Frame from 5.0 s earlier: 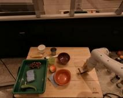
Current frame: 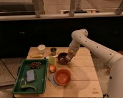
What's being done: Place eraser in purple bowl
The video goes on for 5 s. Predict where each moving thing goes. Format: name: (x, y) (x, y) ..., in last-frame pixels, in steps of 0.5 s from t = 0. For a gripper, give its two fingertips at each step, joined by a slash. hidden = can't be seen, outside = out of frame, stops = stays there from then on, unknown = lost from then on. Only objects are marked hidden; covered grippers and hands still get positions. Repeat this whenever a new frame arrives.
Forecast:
small rectangular eraser: (70, 57) (68, 57) (67, 58) (67, 58) (67, 58) (66, 59) (66, 59) (66, 60) (65, 60) (65, 60) (65, 61)
robot's right gripper: (71, 55)/(70, 55) (69, 55)/(68, 55) (68, 56)/(67, 55) (68, 57)/(67, 56) (67, 57)/(66, 57) (67, 58)/(66, 58) (66, 58)/(65, 58) (66, 59)/(65, 58) (66, 59)/(64, 59) stops

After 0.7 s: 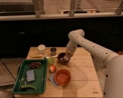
small rectangular eraser: (67, 57) (67, 58) (67, 58) (66, 59) (66, 59) (66, 59) (66, 60) (65, 60) stops
robot's right gripper: (69, 55)/(68, 55) (68, 56)/(67, 56) (67, 57)/(67, 57) (67, 58)/(66, 57) (67, 58)/(66, 58) (66, 58)/(65, 58) (66, 59)/(65, 58) (66, 59)/(64, 59) stops

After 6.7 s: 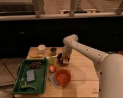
small rectangular eraser: (66, 61) (66, 61) (64, 60) (64, 60) stops
robot's right gripper: (65, 59)/(63, 59) (66, 59)/(63, 59) (69, 58)/(59, 57) (69, 56)/(58, 56) (69, 55)/(58, 55) (70, 54)/(58, 54) stops

